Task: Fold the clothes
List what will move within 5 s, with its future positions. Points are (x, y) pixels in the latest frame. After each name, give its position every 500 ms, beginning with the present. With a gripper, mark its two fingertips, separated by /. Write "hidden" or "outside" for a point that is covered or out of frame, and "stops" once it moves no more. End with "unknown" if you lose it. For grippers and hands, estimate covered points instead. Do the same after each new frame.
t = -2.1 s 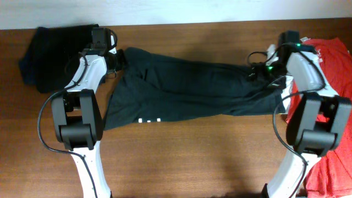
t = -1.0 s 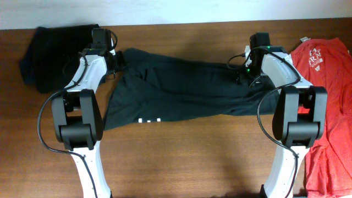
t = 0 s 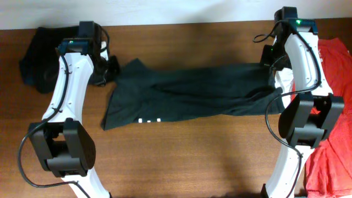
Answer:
dark green Nike T-shirt: (190, 93) (193, 99) (186, 99) (172, 97) (165, 99) (167, 101) (166, 102) (166, 102) (167, 103) stops
robot's left gripper: (114, 76)/(114, 76) (119, 117)/(121, 116) (151, 82)/(151, 82) (100, 95)/(100, 95) (105, 97)/(105, 97) (87, 103)/(99, 96) (80, 109)/(104, 97) stops
robot's right gripper: (272, 68)/(273, 68) (273, 78)/(286, 80) (263, 88)/(263, 88) (257, 99)/(257, 99) (231, 91)/(232, 91) (250, 79)/(274, 85) (237, 95)/(254, 99) (243, 92)/(263, 96) (250, 99)/(251, 99) (214, 91)/(217, 91) (207, 92)/(225, 90)

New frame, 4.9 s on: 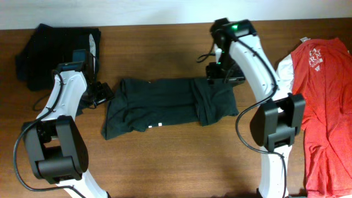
dark green Nike T-shirt: (168, 104) (167, 104) (166, 104) (165, 104) (164, 104) (159, 106) (178, 105) (184, 104) (156, 97) (147, 93) (159, 92)
robot's left gripper: (82, 110)/(106, 98) (82, 110)/(106, 98) (82, 110)/(106, 98) (82, 111)/(106, 98) (82, 111)/(106, 99) (82, 111)/(106, 99) (98, 104)/(121, 93) (126, 106)/(139, 99) (116, 102)/(116, 102) (150, 75)/(150, 75) (177, 93)/(192, 96)
robot's right gripper: (212, 87)/(231, 86) (198, 100)/(199, 99) (179, 95)/(188, 94) (209, 104)/(209, 104) (190, 105)/(194, 105) (209, 109)/(209, 109) (235, 66)/(261, 71) (307, 59)/(333, 74) stops

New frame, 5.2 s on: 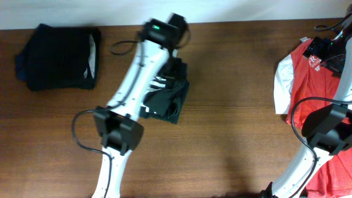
dark green Nike T-shirt: (163, 91) (166, 95) (168, 98) (173, 104) (176, 106) (177, 105) (178, 104) (179, 104) (179, 103) (179, 103) (170, 97)
robot's left gripper: (155, 78)/(181, 82) (160, 103)/(166, 104) (191, 120)/(199, 122) (185, 105)/(193, 105) (190, 92)/(200, 94) (199, 97)/(207, 99) (201, 106)/(212, 110) (205, 97)/(223, 102) (136, 69)/(161, 67) (115, 86)/(143, 84) (142, 106)/(164, 102)

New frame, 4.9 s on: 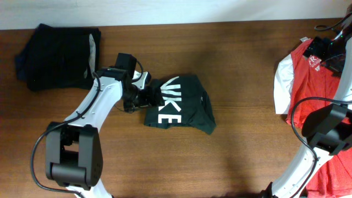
dark green Nike T-shirt: (179, 103) (146, 79) (113, 56) (84, 42) (63, 49) (57, 56) stops
robot's left gripper: (139, 107)/(162, 103) (153, 102)/(164, 101) (101, 41)/(103, 41) (59, 41)/(61, 40) (30, 55)/(32, 54) (41, 30)/(53, 26) (58, 48)/(90, 43) (102, 113)/(135, 114) (90, 134)/(123, 142) (88, 120)/(120, 125) (83, 125)/(114, 126)

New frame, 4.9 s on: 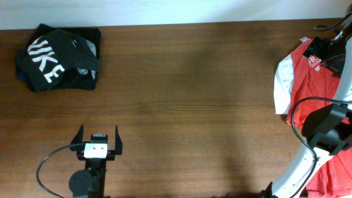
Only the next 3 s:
robot's right gripper: (307, 59)/(333, 75) (329, 44)/outside (312, 126)/outside (247, 122)/(275, 116) (255, 117)/(283, 120) stops

